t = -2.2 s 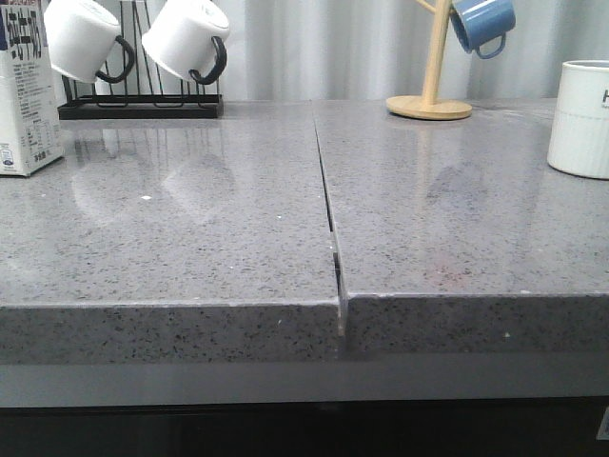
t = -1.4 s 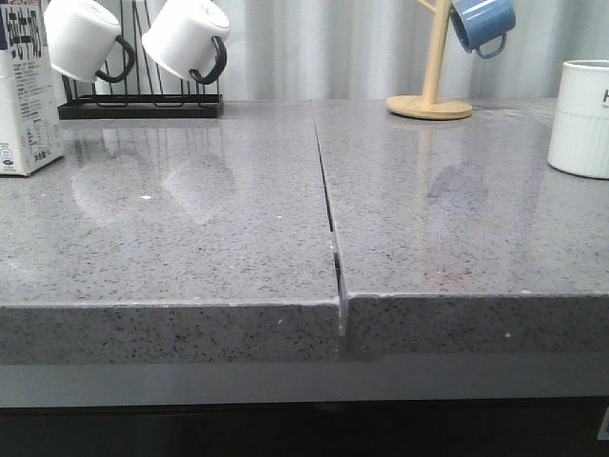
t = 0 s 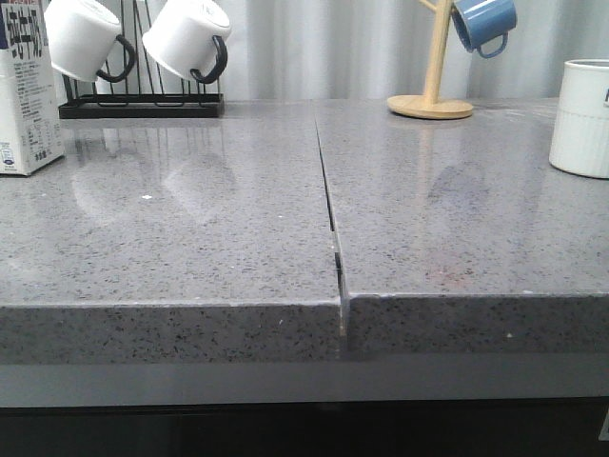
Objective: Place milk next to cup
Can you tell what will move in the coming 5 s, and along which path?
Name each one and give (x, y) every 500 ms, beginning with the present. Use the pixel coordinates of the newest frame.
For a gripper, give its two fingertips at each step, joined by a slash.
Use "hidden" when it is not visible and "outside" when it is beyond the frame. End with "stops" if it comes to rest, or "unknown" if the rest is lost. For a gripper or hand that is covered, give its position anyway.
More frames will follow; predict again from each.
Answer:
white HOME mug: (596, 120) (598, 119) (600, 118) (559, 111) (454, 96) (349, 81) (325, 113) (322, 124) stops
robot's right gripper: outside outside outside outside (561, 59)/(565, 59) (395, 65)/(398, 65) (370, 119)/(373, 119) (358, 121)/(388, 122) (414, 87)/(429, 88) outside outside

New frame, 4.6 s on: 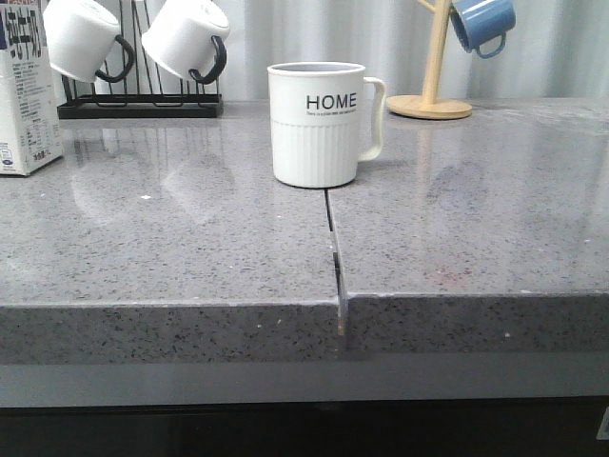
blue and white milk carton: (13, 84) (13, 84) (13, 84) (13, 84) (13, 84) (13, 84) (13, 84) (13, 84) (12, 83) (12, 80) (34, 65)
robot's left gripper: outside outside outside outside outside outside outside outside/(30, 71) outside/(61, 64) (7, 87)/(63, 83) (46, 61)/(99, 58)

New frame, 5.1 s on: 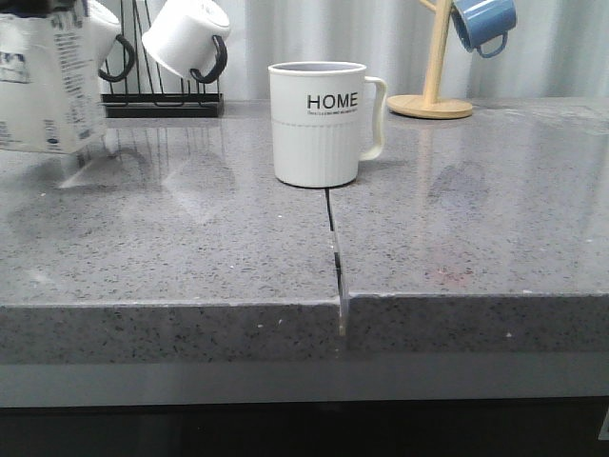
blue and white milk carton: (43, 60) (125, 62) (182, 70) (194, 85) stops
robot's left gripper: (68, 54)/(121, 50) (168, 33)/(222, 24) (222, 75)/(274, 65) (219, 84)/(285, 70) (224, 87)/(307, 73) (193, 61)/(285, 41) outside outside outside outside outside

